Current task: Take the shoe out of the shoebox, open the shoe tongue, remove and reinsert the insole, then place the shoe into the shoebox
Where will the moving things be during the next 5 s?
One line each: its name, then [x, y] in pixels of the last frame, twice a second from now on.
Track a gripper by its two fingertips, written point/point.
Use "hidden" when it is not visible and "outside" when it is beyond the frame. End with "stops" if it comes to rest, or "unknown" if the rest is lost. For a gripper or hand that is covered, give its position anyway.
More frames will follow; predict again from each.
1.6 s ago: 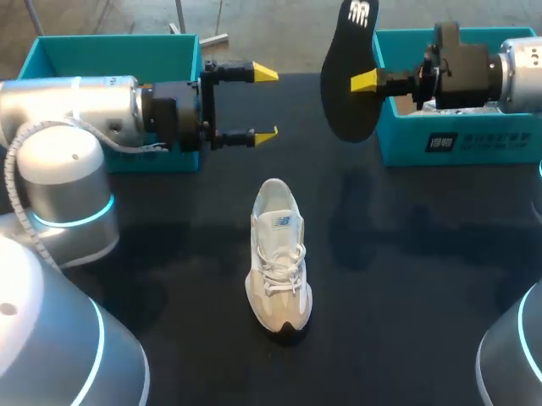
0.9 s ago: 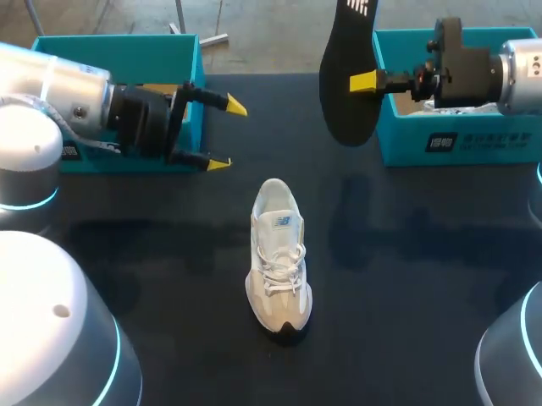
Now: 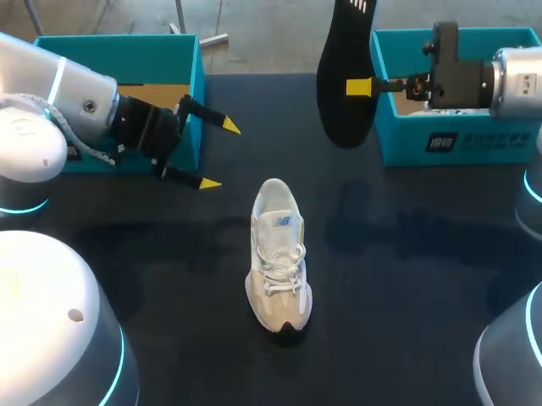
black insole with white logo: [347, 67] [337, 73] [327, 79] [325, 83] [324, 86] [320, 90] [307, 98] [295, 111] [287, 124] [285, 128] [283, 130]
robot's left gripper: [236, 136]/[220, 181] [238, 152]/[223, 197] [240, 159]/[227, 203] [240, 159]/[227, 203] [240, 167]/[229, 212] [238, 176]/[227, 219] [243, 183]/[237, 225] [243, 183]/[236, 224] [233, 182]/[230, 222] stops
robot's right gripper: [346, 89]/[346, 89] [335, 106]/[336, 106] [326, 108]/[327, 108] [327, 108]/[327, 108] [327, 108]/[327, 108] [318, 120]/[318, 120] [305, 126]/[305, 126] [293, 138]/[293, 137] [285, 151]/[284, 151] [283, 153]/[283, 153] [281, 154]/[281, 154]

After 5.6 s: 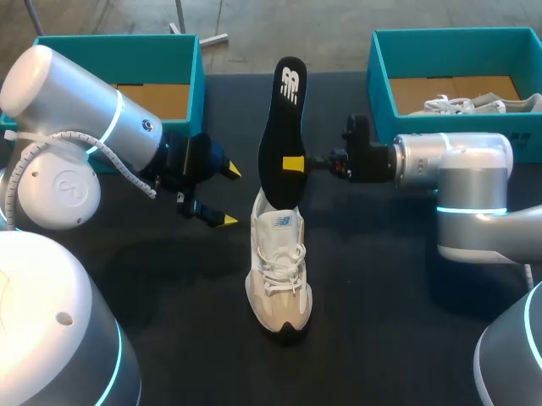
black insole with white logo: [284, 138] [284, 146] [278, 158] [275, 164] [273, 171] [273, 181] [273, 189] [273, 192] [273, 189] stops
robot's right gripper: [283, 164]/[283, 164] [283, 172]/[283, 171] [276, 184]/[277, 183] [274, 189]/[274, 188] [273, 195]/[273, 194] [272, 204]/[272, 203] [273, 213]/[273, 213] [272, 215]/[272, 214] [270, 211]/[271, 209] [269, 204]/[269, 201] [266, 195]/[266, 195]

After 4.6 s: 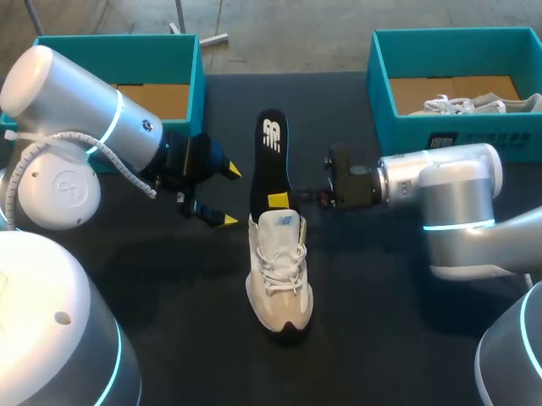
black insole with white logo: [273, 187] [273, 187] [273, 198] [274, 202] [274, 203] [275, 209] [275, 218] [275, 220] [275, 221] [275, 225] [276, 233]
robot's right gripper: [268, 201]/[269, 199] [266, 195]/[266, 195] [267, 207]/[267, 207] [266, 214]/[267, 213] [266, 201]/[267, 200] [268, 204]/[268, 204] [267, 218]/[267, 218] [264, 209]/[264, 208] [267, 203]/[267, 202] [264, 212]/[264, 212] [267, 221]/[267, 221]

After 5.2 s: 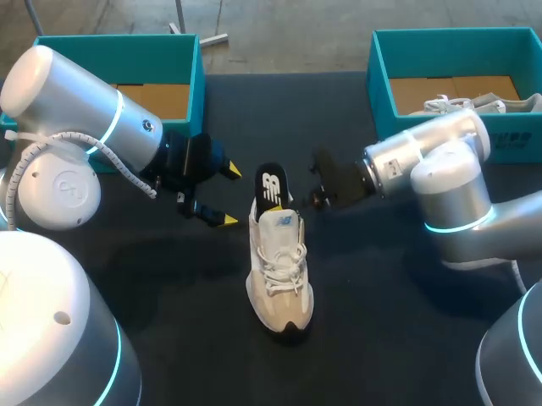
black insole with white logo: [276, 236] [276, 236] [276, 242] [276, 247] [277, 249] [277, 250] [277, 255] stops
robot's right gripper: [266, 218]/[267, 217] [268, 207]/[269, 206] [267, 211]/[267, 211] [266, 225]/[266, 225] [265, 215]/[266, 214] [265, 209]/[266, 208] [266, 217]/[267, 217] [265, 224]/[265, 224] [261, 217]/[262, 217] [260, 210]/[262, 208] [259, 200]/[259, 200]

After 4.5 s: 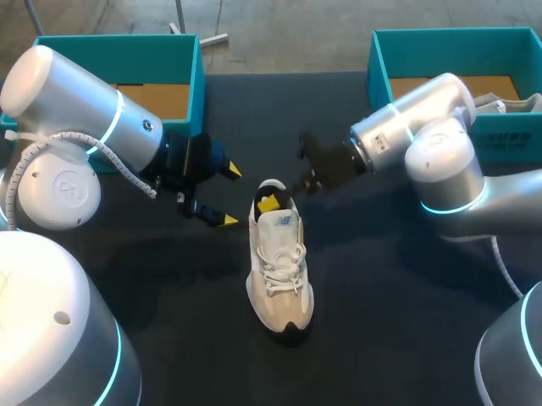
robot's left gripper: [236, 180]/[233, 221] [236, 180]/[233, 221] [236, 180]/[233, 221] [236, 180]/[233, 221] [236, 180]/[233, 221] [236, 180]/[233, 221] [236, 180]/[233, 221] [236, 180]/[233, 221] [230, 177]/[227, 218] [200, 163]/[197, 203] [171, 153]/[171, 195]
robot's right gripper: [260, 210]/[262, 208] [259, 200]/[259, 200] [260, 210]/[260, 210] [256, 210]/[257, 209] [254, 201]/[256, 199] [254, 184]/[256, 180] [273, 170]/[274, 170] [283, 173]/[283, 173] [287, 178]/[287, 178] [284, 187]/[284, 187] [279, 203]/[279, 203]

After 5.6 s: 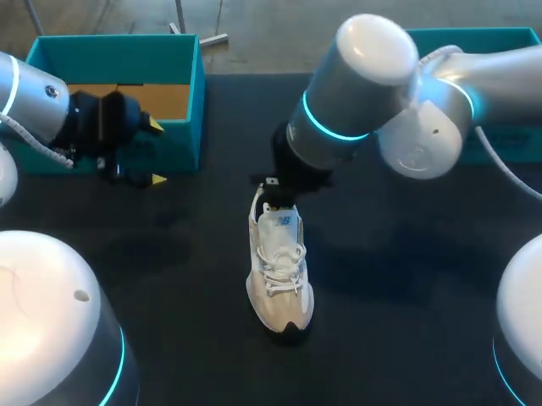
robot's right gripper: [272, 210]/[272, 210] [267, 221]/[267, 221] [266, 221]/[266, 221] [273, 225]/[273, 225] [273, 231]/[273, 231] [267, 219]/[267, 219] [272, 223]/[272, 223] [273, 221]/[273, 221] [275, 213]/[275, 213] [276, 220]/[276, 220] [276, 225]/[276, 225]

